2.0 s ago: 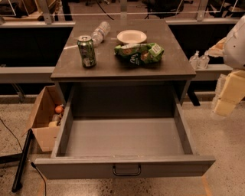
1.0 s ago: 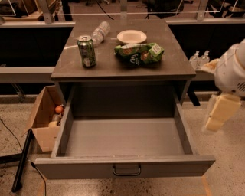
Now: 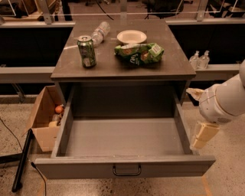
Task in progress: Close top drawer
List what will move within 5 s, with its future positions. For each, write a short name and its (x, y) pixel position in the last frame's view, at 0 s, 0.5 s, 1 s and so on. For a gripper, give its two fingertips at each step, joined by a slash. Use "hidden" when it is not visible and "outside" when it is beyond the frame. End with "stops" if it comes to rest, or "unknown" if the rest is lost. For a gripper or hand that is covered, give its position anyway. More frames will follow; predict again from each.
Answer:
gray top drawer: (125, 131) (125, 131) (125, 131) (125, 131) (125, 131) (125, 131) (125, 130) (125, 128) (125, 125) (125, 122) (124, 118)
robot gripper with cream fingers: (187, 90)/(192, 148) (184, 96)/(189, 154) (178, 101)/(185, 158) (173, 106)/(182, 165) (170, 111)/(178, 170) (167, 110)/(173, 167) (165, 109)/(171, 166) (166, 105)/(170, 162) (166, 102)/(169, 157) (166, 99)/(168, 150) (166, 97)/(167, 138)

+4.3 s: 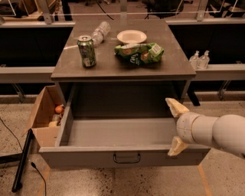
gray top drawer: (125, 123) (125, 119) (124, 115) (124, 113) (124, 113) (124, 114) (124, 114) (124, 114) (124, 114) (124, 109) (124, 104)
black office chair: hidden hidden hidden (243, 175) (243, 147) (243, 121) (234, 99) (230, 93) (230, 90) stops
robot gripper with cream fingers: (166, 100)/(168, 155) (166, 98)/(167, 142) (166, 96)/(166, 129) (166, 99)/(165, 122) (167, 111)/(167, 123) (167, 124)/(167, 128) (165, 132)/(164, 137) (163, 135)/(162, 140) (162, 137)/(162, 142) (163, 132)/(162, 136) (162, 123)/(162, 128)

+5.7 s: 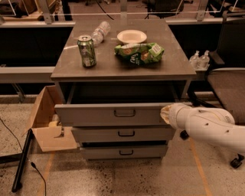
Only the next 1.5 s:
gray top drawer: (124, 95) (124, 90) stops
robot gripper with cream fingers: (161, 110)/(161, 114) (156, 105)/(155, 109) (152, 103)/(151, 107) (156, 109)/(156, 113)

